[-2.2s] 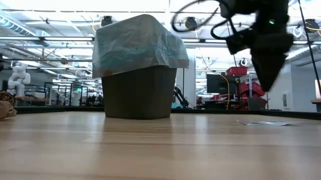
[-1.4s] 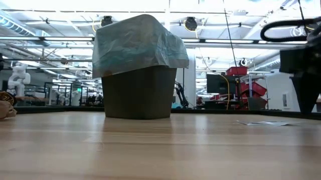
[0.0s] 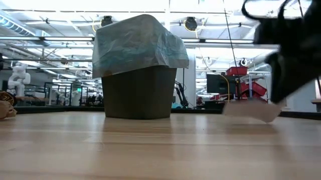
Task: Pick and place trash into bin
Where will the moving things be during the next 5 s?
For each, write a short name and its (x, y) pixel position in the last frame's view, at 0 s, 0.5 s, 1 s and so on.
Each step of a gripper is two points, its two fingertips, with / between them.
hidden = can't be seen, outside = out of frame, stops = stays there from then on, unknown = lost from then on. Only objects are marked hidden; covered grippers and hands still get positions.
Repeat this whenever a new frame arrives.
flat white wrapper: (252, 111) (247, 119) (243, 125) (243, 125) (242, 124) (240, 120) (230, 72) hidden (150, 1) hidden hidden
robot's right gripper: (270, 101)/(270, 101) (231, 9)/(231, 9) (255, 65)/(248, 67) (257, 123)/(247, 117) (259, 127)/(252, 120) (255, 123)/(255, 123) (243, 59)/(243, 59) outside outside (148, 26)/(148, 27) (164, 19)/(168, 29)

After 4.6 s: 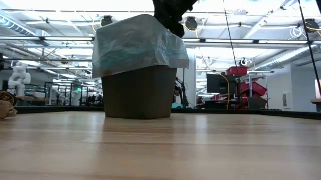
crumpled brown paper: hidden hidden hidden hidden hidden (286, 98) (168, 112) (168, 112) (162, 110) (129, 111) (112, 111)
robot's right gripper: (148, 31)/(148, 33) (183, 9)/(185, 22) outside/(290, 1) outside outside outside (265, 95)/(265, 96) (180, 62)/(183, 68) (166, 94)/(177, 106) (171, 118)/(175, 121) (140, 79)/(146, 86)

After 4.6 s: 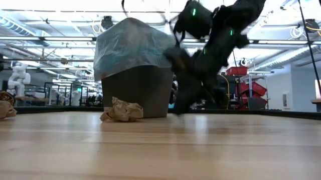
crumpled brown paper: (122, 111) (110, 111) (97, 111) (90, 111) (90, 111) (94, 111) (105, 111) (123, 85) (144, 28) (153, 4) hidden
robot's right gripper: (172, 109)/(174, 111) (135, 85)/(142, 92) (110, 110)/(117, 116) (128, 94)/(129, 95) (110, 72)/(113, 77) (85, 91)/(94, 98) (99, 108)/(104, 114) (125, 99)/(125, 99) outside (148, 25)/(148, 25) (138, 13)/(142, 21)

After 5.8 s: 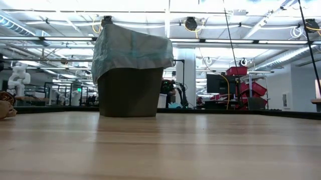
black bin with plastic liner: (132, 71) (132, 71) (132, 71) (132, 71) (132, 71) (132, 71) (132, 71) (132, 71) (139, 68) (151, 65) (156, 64)
robot's right gripper: outside outside outside outside outside (207, 25)/(207, 25) (151, 0)/(151, 0) (128, 41)/(129, 42) (138, 53)/(142, 58) (155, 36)/(157, 44) (155, 26)/(158, 40)

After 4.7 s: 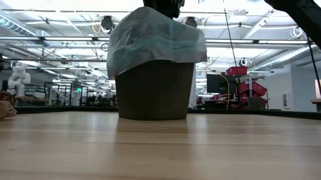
black bin with plastic liner: (156, 64) (156, 64) (156, 64) (157, 64) (156, 63) (153, 63) (153, 63) (155, 63) (163, 62) stops
robot's right gripper: (154, 28)/(156, 38) (158, 25)/(160, 39) (152, 7)/(155, 17) (152, 30)/(152, 30) (160, 58)/(160, 58) (158, 27)/(158, 27) (135, 23)/(135, 23) (149, 46)/(149, 46) (154, 66)/(154, 66) (156, 48)/(156, 48) (166, 13)/(166, 13)

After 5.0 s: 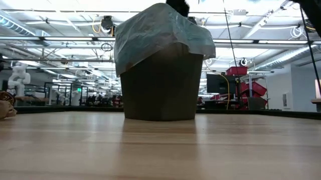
crumpled brown paper: (3, 109) (3, 109) (3, 109) (3, 109) (3, 109) (3, 109) (3, 109) (7, 109) (26, 97) (102, 19) hidden
robot's left gripper: outside outside outside (87, 12)/(87, 12) (72, 39)/(72, 39) (35, 74)/(36, 75) (2, 77)/(12, 84) outside (17, 117)/(18, 118) (109, 26)/(109, 26) outside
robot's right gripper: (166, 13)/(166, 13) (182, 39)/(182, 39) outside outside outside outside outside outside outside outside outside

